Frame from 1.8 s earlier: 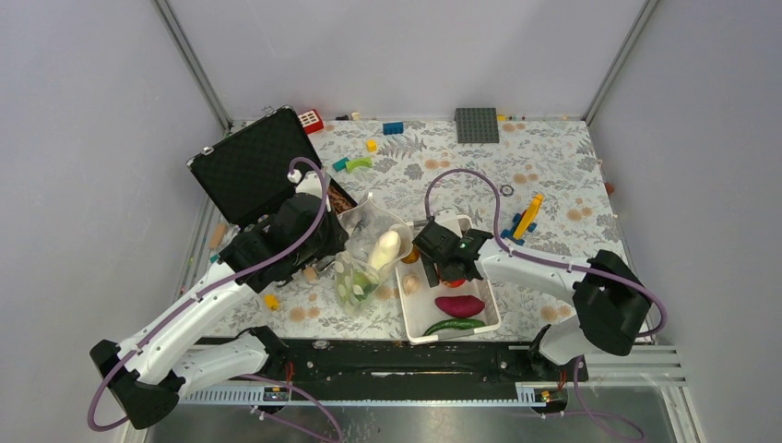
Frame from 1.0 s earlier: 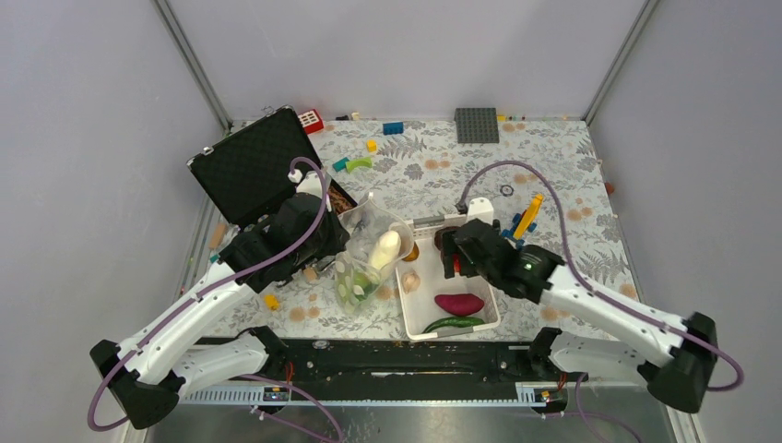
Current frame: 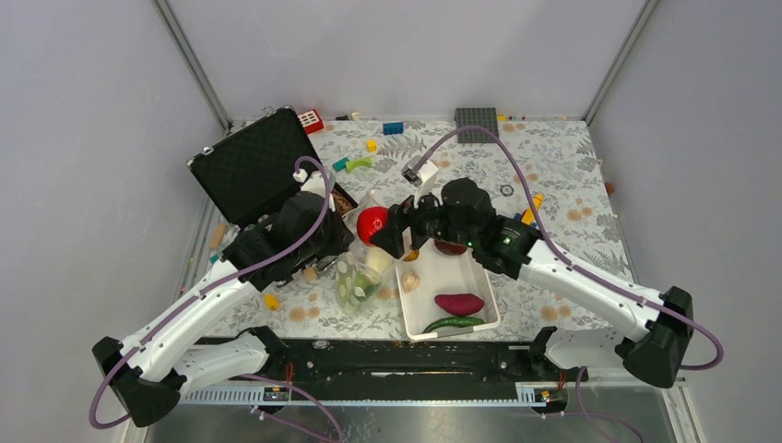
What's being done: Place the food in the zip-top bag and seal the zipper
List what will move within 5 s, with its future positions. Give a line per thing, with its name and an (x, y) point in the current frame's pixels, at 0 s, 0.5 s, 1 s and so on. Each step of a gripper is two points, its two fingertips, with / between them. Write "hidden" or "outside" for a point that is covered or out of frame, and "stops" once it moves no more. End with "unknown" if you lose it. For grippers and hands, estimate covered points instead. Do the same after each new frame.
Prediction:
red tomato: (374, 225) (367, 228) (360, 241) (356, 249) stops
beige garlic bulb: (411, 283) (411, 283) (411, 283) (411, 283) (411, 283) (411, 283) (412, 283) (414, 284) (421, 276) (431, 264) (416, 218)
robot's right gripper: (371, 238)/(392, 219) (364, 240)/(392, 216) (365, 244)/(391, 218) (399, 232)/(431, 212) (429, 255)/(462, 250) (414, 272)/(443, 271) (407, 272)/(433, 273) (406, 277)/(426, 278) (411, 282)/(426, 282) (423, 263)/(438, 262) (412, 220)/(425, 213)

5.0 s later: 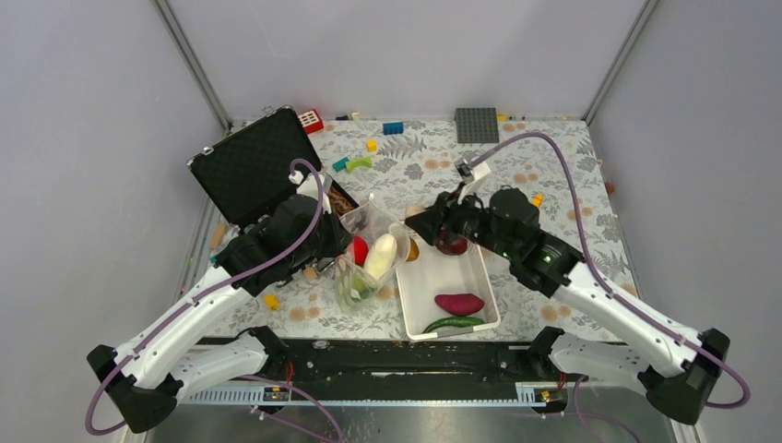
beige garlic bulb: (414, 214) (371, 216) (353, 247) (349, 258) (347, 259) stops
orange-brown round fruit: (411, 252) (411, 252) (411, 252) (411, 252) (411, 252) (411, 252) hidden hidden hidden (419, 229) (428, 205)
white radish with green leaves: (380, 257) (380, 258) (380, 258) (380, 257) (380, 257) (378, 257) (377, 257) (376, 256) (375, 256) (367, 253) (364, 252)
robot's right gripper: (406, 219)/(418, 212) (359, 227)/(372, 216) (353, 235)/(378, 215) (385, 225)/(415, 204) (415, 239)/(446, 233) (408, 249)/(435, 250) (402, 246)/(426, 250) (401, 248)/(422, 251) (402, 247)/(418, 250) (416, 233)/(432, 235) (423, 210)/(439, 209)

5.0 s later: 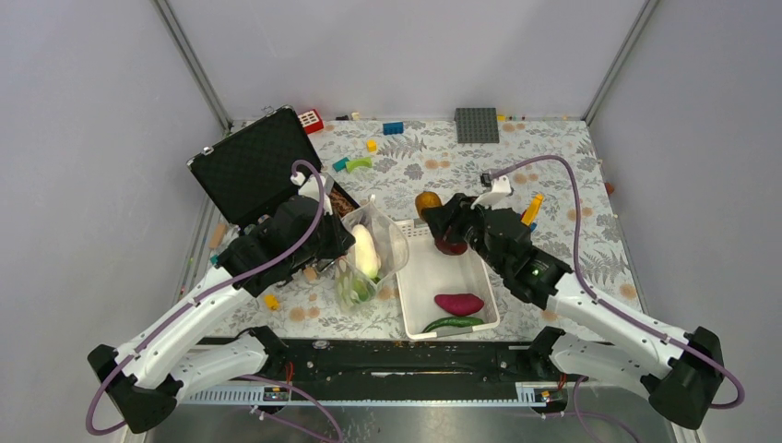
orange-brown round fruit: (428, 204) (394, 221) (379, 250) (381, 261) stops
robot's right gripper: (424, 210)/(440, 209) (382, 230)/(396, 221) (373, 250)/(393, 233) (373, 260)/(394, 235) (415, 254)/(443, 233) (432, 281)/(460, 262) (449, 312)/(458, 279) (455, 318)/(461, 287) (454, 314)/(460, 287) (455, 306)/(459, 287) (450, 286)/(456, 266)

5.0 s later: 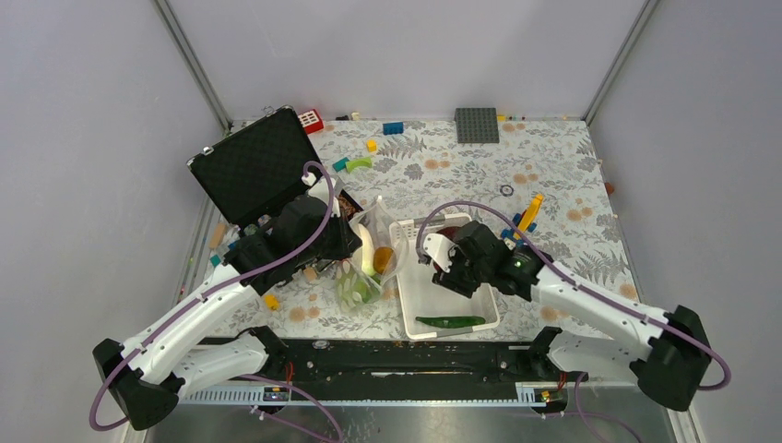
purple sweet potato: hidden (430, 234) (392, 232) (371, 240) (366, 264) (363, 277) stops
robot's right gripper: (450, 284)/(457, 263) (420, 246)/(434, 228) (371, 246)/(381, 228) (362, 250)/(375, 234) (361, 253)/(385, 230) (382, 238)/(413, 213) (436, 260)/(465, 237) (450, 309)/(460, 277) (451, 321)/(455, 289) (450, 325)/(451, 294) (428, 322)/(429, 290)

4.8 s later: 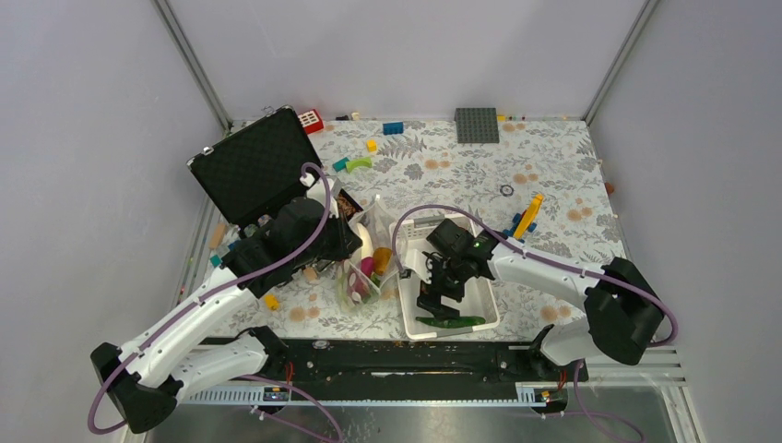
green cucumber: (451, 322) (451, 322) (451, 322) (451, 322) (452, 321) (455, 316) (450, 293) (431, 258) (396, 226) (375, 231) (372, 254)
robot's right gripper: (437, 320)/(439, 288) (418, 323)/(418, 292) (416, 328)/(417, 298) (413, 327)/(415, 298) (413, 328)/(416, 305) (416, 315)/(416, 312) (421, 286)/(422, 283) (404, 235)/(406, 232) (389, 190)/(392, 188) (366, 189)/(368, 187) (362, 221)/(365, 219)

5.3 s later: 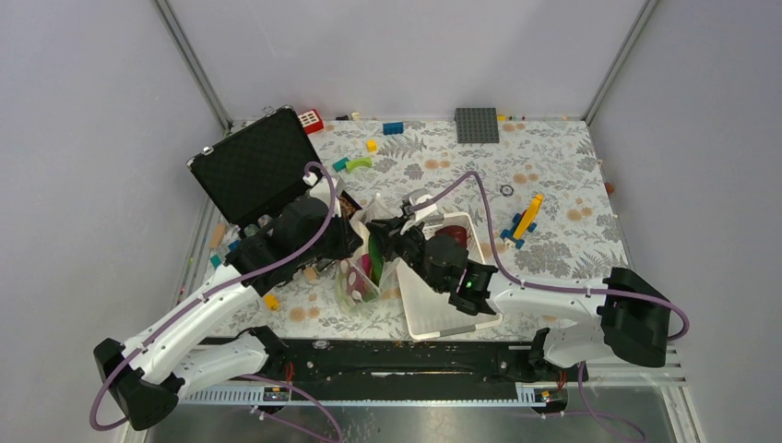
dark red apple: (451, 239) (451, 239) hidden hidden hidden hidden hidden hidden hidden (414, 224) (387, 231)
robot's right gripper: (367, 223)/(372, 220) (354, 224)/(385, 206) (388, 211)/(427, 196) (424, 229)/(461, 225) (430, 235)/(465, 231) (433, 238)/(467, 234) (432, 238)/(464, 234) (433, 236)/(464, 233) (433, 227)/(466, 221) (405, 234)/(429, 211) (380, 246)/(397, 220)

